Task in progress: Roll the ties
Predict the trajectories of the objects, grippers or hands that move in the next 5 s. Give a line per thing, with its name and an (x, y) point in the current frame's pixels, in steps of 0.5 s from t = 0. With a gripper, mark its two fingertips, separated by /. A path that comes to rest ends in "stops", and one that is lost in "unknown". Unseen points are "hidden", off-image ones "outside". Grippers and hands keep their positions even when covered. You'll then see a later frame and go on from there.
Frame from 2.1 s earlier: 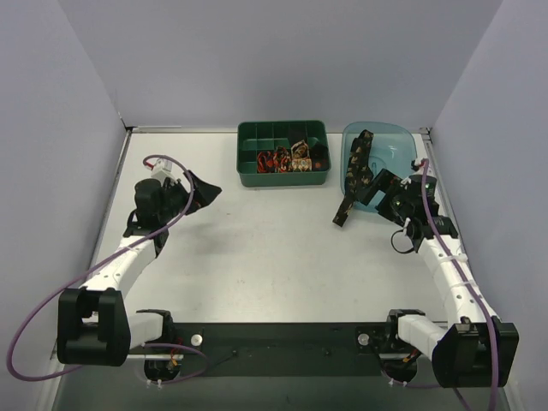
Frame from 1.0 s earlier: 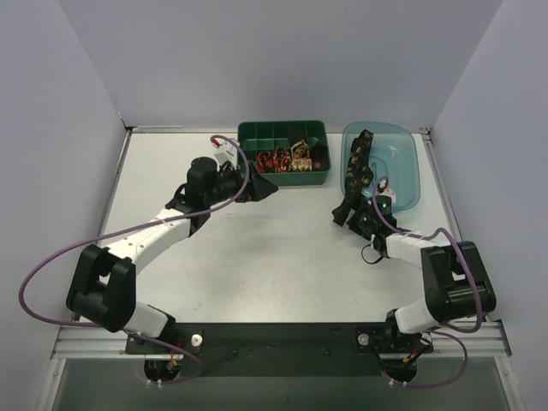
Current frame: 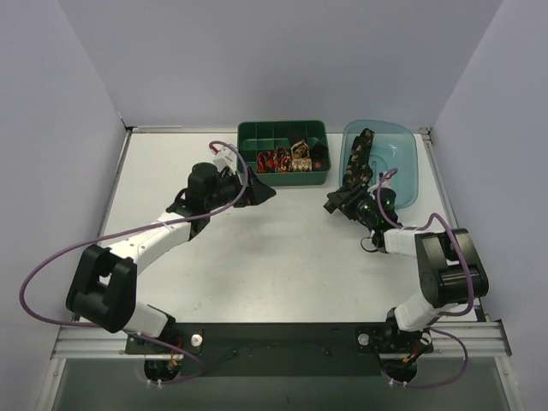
left gripper: (276, 193)/(251, 170) (306, 209)/(286, 181) (333, 202)/(313, 178) (338, 200)/(323, 182) (331, 197)/(329, 193) (321, 196)/(319, 193) (318, 198)/(317, 195) (318, 198)/(316, 195) (313, 200)/(308, 194) (305, 196)/(286, 181) (309, 192)/(283, 174)
right gripper: (329, 198)/(344, 190) (334, 191)/(342, 185) (335, 192)/(342, 184) (335, 189)/(349, 181) (334, 181)/(372, 167) (330, 177)/(372, 168) (327, 181)/(370, 169) (320, 190)/(358, 174) (319, 189)/(352, 177) (329, 184)/(350, 175) (339, 185)/(349, 180)

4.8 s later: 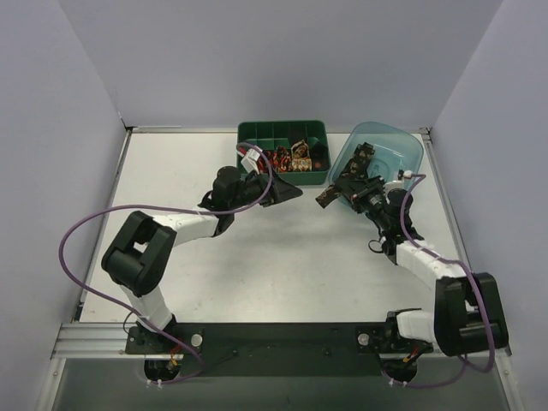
left gripper: (302, 193)/(277, 174) (320, 191)/(293, 173) (331, 197)/(306, 178) (337, 204)/(313, 183) (340, 205)/(316, 186) (337, 205)/(317, 187) (340, 205)/(322, 190) (341, 204)/(332, 196) (335, 192)/(332, 188) (325, 173)/(323, 170) (313, 153)/(312, 149)
right gripper: (336, 182)/(348, 177) (344, 190)/(351, 185) (346, 193)/(352, 187) (346, 193)/(352, 187) (347, 191)/(353, 187) (347, 191)/(353, 187) (348, 191)/(354, 187) (349, 190)/(356, 186) (345, 190)/(370, 182) (341, 195)/(376, 183) (337, 201)/(369, 184)

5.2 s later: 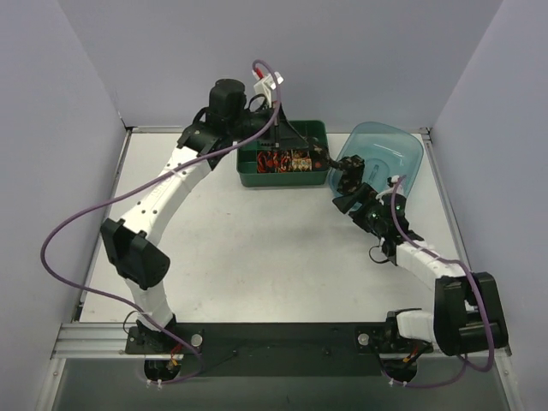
dark floral tie: (342, 169) (323, 175) (308, 183) (298, 193) (287, 203) (267, 214) (257, 216) (257, 216) (257, 216) (259, 216) (267, 218)
translucent blue tub: (376, 167) (377, 163) (379, 160) (381, 156) (383, 152) (383, 149) (370, 146) (387, 151) stops
left gripper: (307, 145)/(307, 141) (269, 165)/(268, 161) (234, 183)/(232, 179) (203, 199)/(201, 195) (172, 215)/(170, 211) (147, 229)/(146, 224) (142, 239)/(140, 234) (141, 237)/(140, 232) (141, 236)/(140, 231) (145, 234)/(143, 229) (150, 227)/(148, 222)
right gripper: (335, 202)/(365, 184) (345, 198)/(372, 180) (353, 194)/(379, 176) (357, 189)/(386, 172) (361, 183)/(392, 168) (363, 180)/(394, 166) (343, 182)/(367, 162) (342, 187)/(355, 163) (330, 190)/(339, 167) (327, 195)/(339, 193) (336, 208)/(351, 210)

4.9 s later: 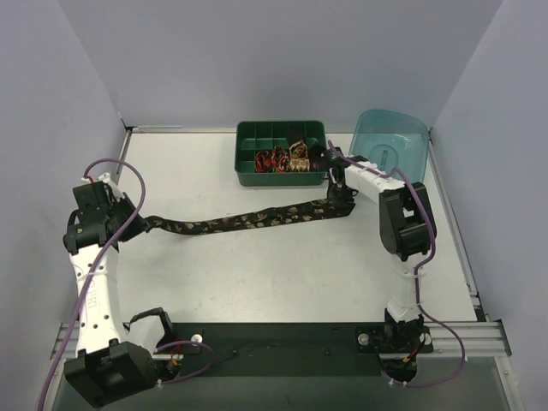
dark floral tie: (265, 218) (285, 224) (288, 229) (288, 229) (292, 231) (301, 234) (301, 235) (301, 235) (299, 234) stops
left gripper: (149, 227)/(147, 222) (159, 224)/(157, 219) (162, 227)/(160, 222) (162, 228)/(160, 223) (162, 227)/(161, 222) (171, 221)/(148, 194) (179, 216)/(154, 187) (214, 204)/(196, 171) stops
right gripper: (333, 206)/(348, 209) (358, 218)/(372, 220) (360, 226)/(377, 228) (355, 225)/(370, 227) (359, 227)/(373, 228) (368, 225)/(382, 226) (358, 217)/(388, 220) (353, 229)/(385, 234) (359, 228)/(384, 231) (366, 225)/(384, 229) (365, 223)/(384, 228)

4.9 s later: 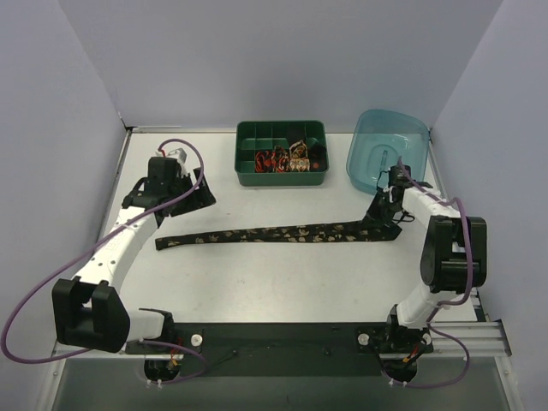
left gripper: (215, 201)/(198, 169) (215, 204)/(199, 172) (215, 205)/(200, 172) (215, 205)/(200, 172) (215, 207)/(199, 174) (213, 213)/(198, 182) (190, 240)/(199, 223) (178, 242)/(193, 218) (182, 246)/(196, 226) (188, 246)/(199, 233) (179, 239)/(195, 216)
right gripper: (364, 223)/(383, 228) (377, 223)/(390, 228) (389, 221)/(398, 227) (393, 222)/(403, 229) (389, 215)/(408, 233) (365, 205)/(392, 219) (334, 209)/(360, 218) (324, 213)/(349, 219) stops

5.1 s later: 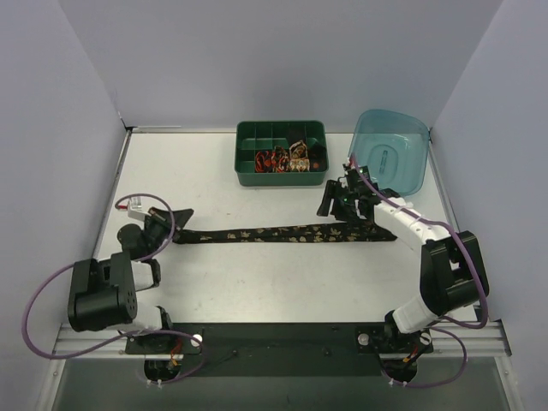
left gripper: (176, 237)/(193, 211) (176, 241)/(191, 219) (178, 242)/(193, 222) (180, 244)/(194, 224) (180, 238)/(189, 218) (176, 193)/(149, 176) (179, 214)/(154, 188) (178, 229)/(158, 203) (178, 234)/(162, 211) (181, 234)/(175, 224) (186, 231)/(183, 225)
right gripper: (320, 214)/(346, 220) (319, 214)/(345, 220) (319, 214)/(345, 220) (319, 214)/(344, 220) (318, 214)/(344, 220) (315, 213)/(341, 218) (294, 213)/(321, 214) (279, 214)/(305, 213) (274, 214)/(300, 213) (262, 217)/(282, 214) (247, 220)/(259, 216)

